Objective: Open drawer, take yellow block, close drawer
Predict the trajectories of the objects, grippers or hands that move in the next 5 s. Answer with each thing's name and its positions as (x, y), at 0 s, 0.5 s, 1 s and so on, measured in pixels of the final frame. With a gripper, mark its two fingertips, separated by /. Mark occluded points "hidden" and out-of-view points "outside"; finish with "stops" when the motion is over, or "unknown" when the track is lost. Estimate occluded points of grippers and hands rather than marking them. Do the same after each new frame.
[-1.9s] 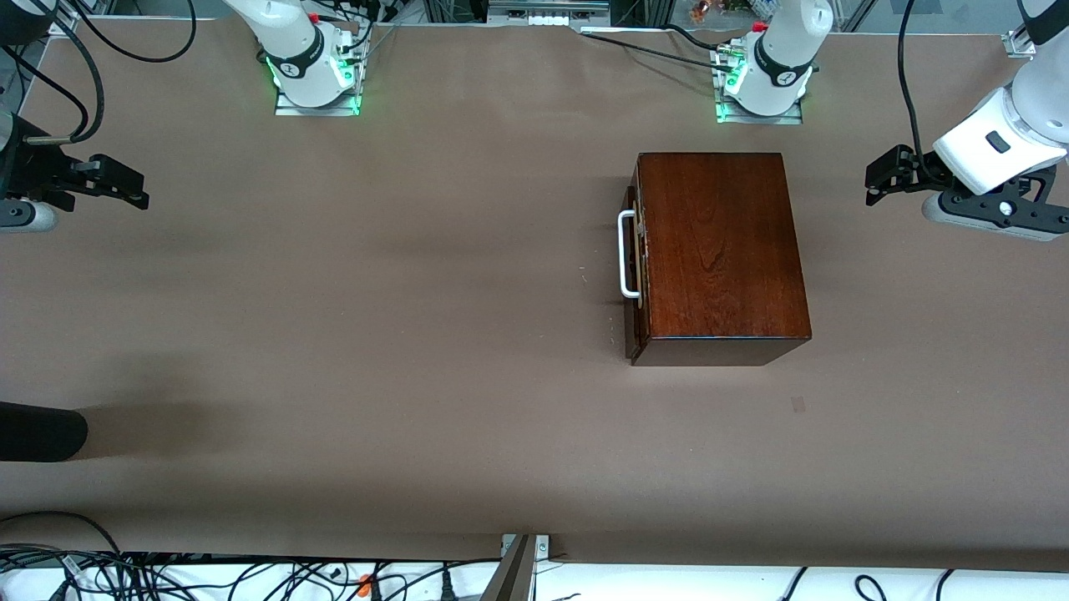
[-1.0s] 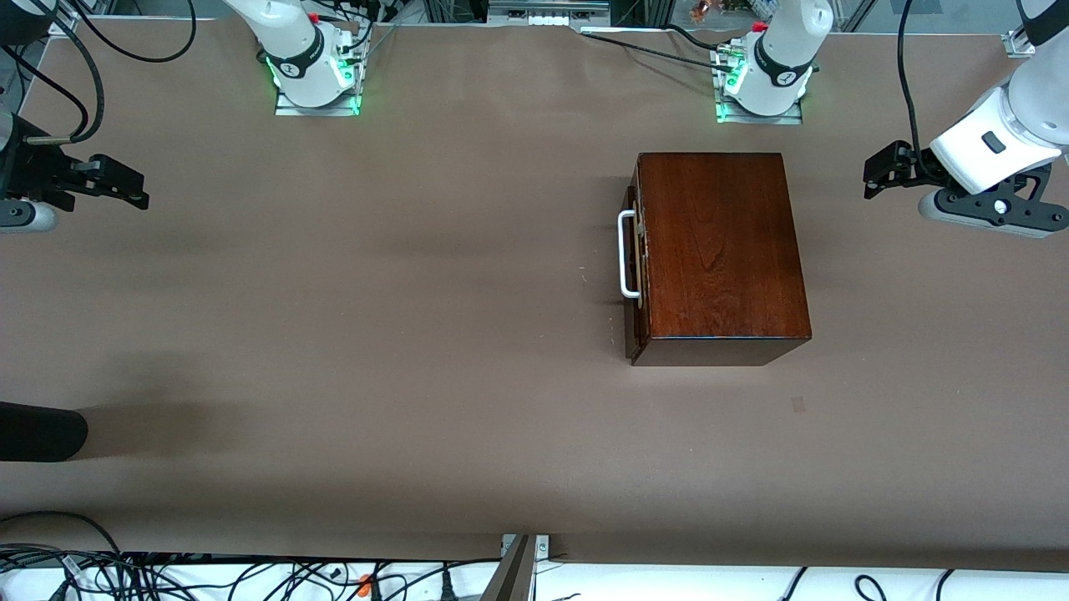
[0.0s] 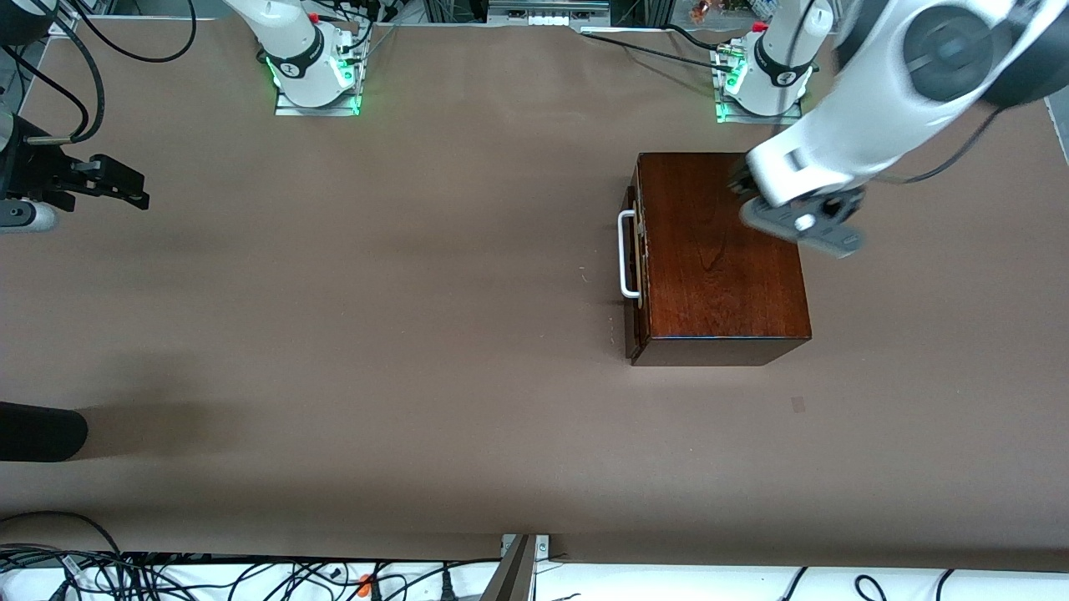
wooden drawer with white handle: (708, 254) (708, 254) (708, 254) (708, 254) (708, 254) (708, 254) (708, 254) (704, 254) (695, 254) (684, 254) (674, 254)
robot's left gripper: (744, 194)/(804, 216) (619, 241)/(673, 257) (592, 260)/(642, 269) (585, 258)/(631, 266) (589, 264)/(635, 271) (582, 264)/(627, 268) (582, 265)/(627, 269) (575, 267)/(621, 269) (568, 267)/(613, 268) (552, 267)/(598, 269) (538, 267)/(584, 268)

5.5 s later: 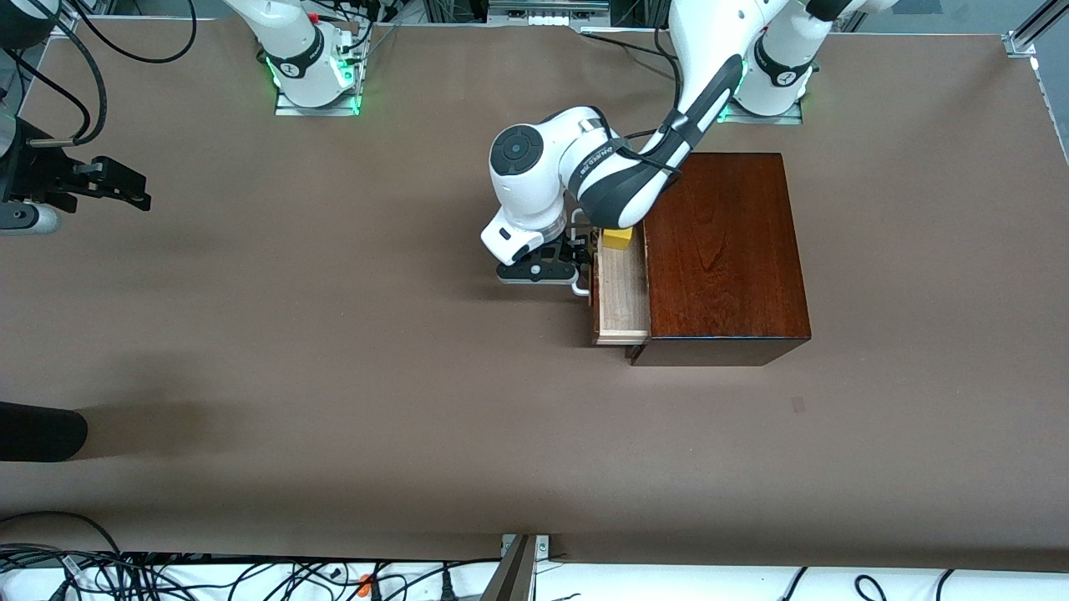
robot's left gripper: (530, 267)/(576, 268) (527, 268)/(574, 268) (528, 264)/(575, 264) (534, 245)/(582, 243) (589, 244)/(646, 243) (710, 240)/(775, 247) (819, 221)/(886, 239) (852, 195)/(918, 211) (863, 200)/(930, 207) stops
robot's right gripper: (76, 206)/(144, 204) (77, 206)/(145, 205) (77, 206)/(145, 205) (77, 206)/(145, 205) (86, 208)/(152, 210) (199, 190)/(262, 202) (403, 191)/(449, 222) (562, 176)/(579, 221) (621, 181)/(619, 226) (616, 190)/(613, 233) (614, 194)/(611, 236)

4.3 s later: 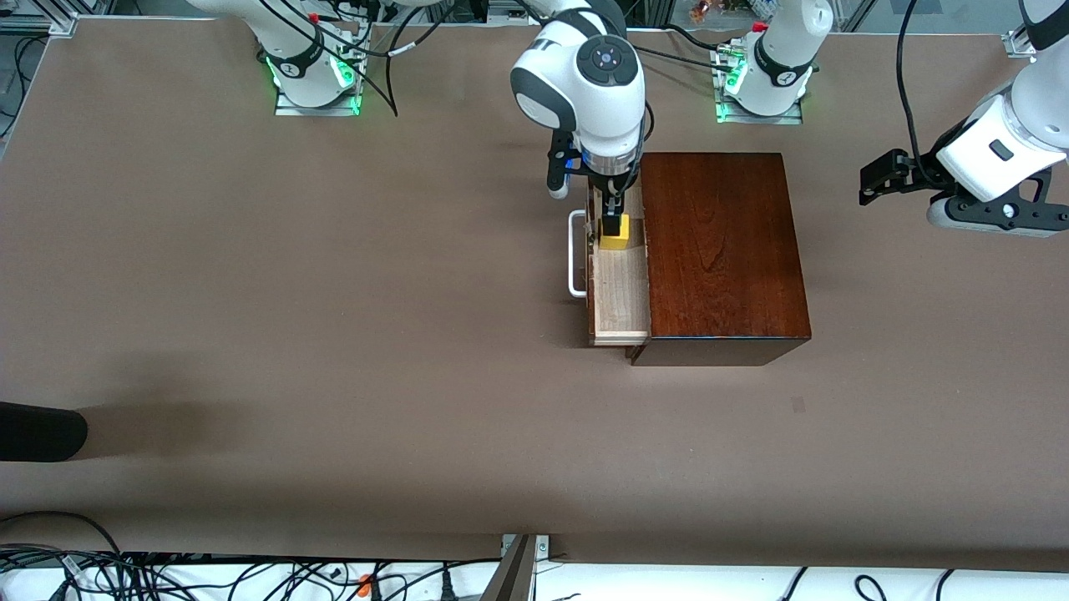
yellow block: (615, 230) (615, 230) (615, 230) (616, 226) (616, 211) (522, 233) (391, 272) (295, 314) (200, 355) (215, 367) (212, 372)
robot's left gripper: (864, 198)/(930, 205) (867, 198)/(933, 205) (867, 198)/(933, 204) (867, 198)/(933, 204) (867, 197)/(933, 204) (863, 194)/(929, 201) (836, 168)/(895, 192) (718, 159)/(764, 199) (599, 181)/(628, 230) (541, 196)/(550, 246) (548, 224)/(542, 270)
robot's right gripper: (617, 188)/(614, 232) (615, 191)/(612, 233) (613, 197)/(610, 239) (614, 210)/(612, 241) (617, 205)/(615, 231) (552, 192)/(558, 222) (365, 266)/(387, 291) (222, 314)/(252, 326) (178, 351)/(205, 356) (198, 366)/(223, 369) (190, 376)/(216, 377)

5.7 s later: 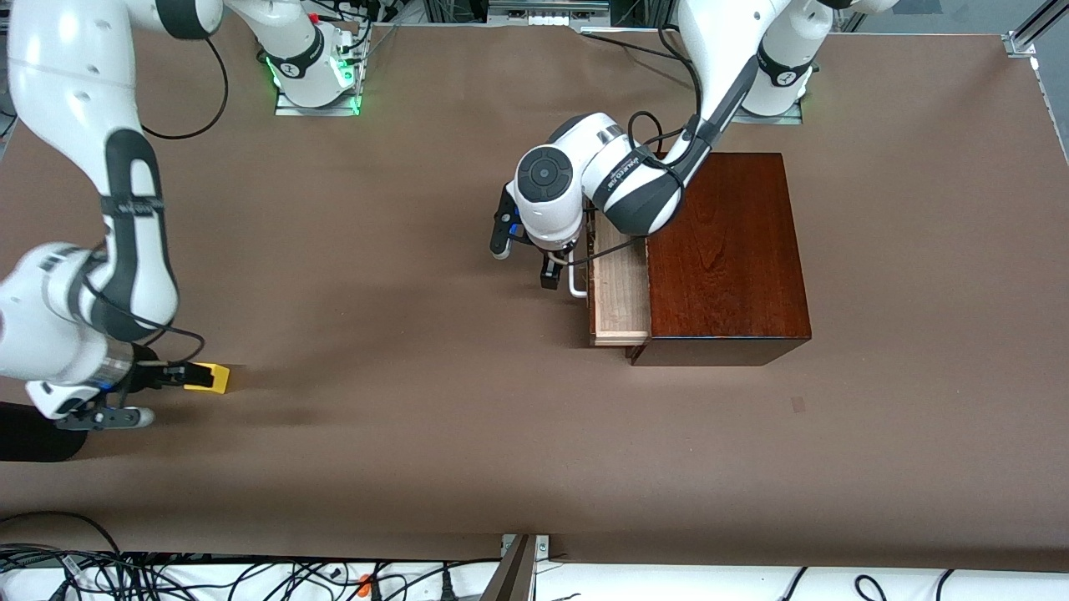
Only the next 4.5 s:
wooden drawer with white handle: (660, 254) (690, 254) (707, 254) stops
robot's left gripper: (564, 235)/(555, 278) (593, 236)/(586, 282) (621, 239)/(617, 286) (618, 239)/(615, 287) (652, 203)/(675, 256) (794, 202)/(840, 245) (883, 219)/(946, 245) (909, 238)/(978, 251) (902, 211)/(972, 225) (900, 209)/(969, 223)
robot's right gripper: (159, 382)/(207, 381) (98, 313)/(154, 310) (93, 244)/(155, 245) (98, 210)/(159, 214) (100, 206)/(164, 209) (87, 204)/(152, 209) (81, 203)/(147, 208) stops

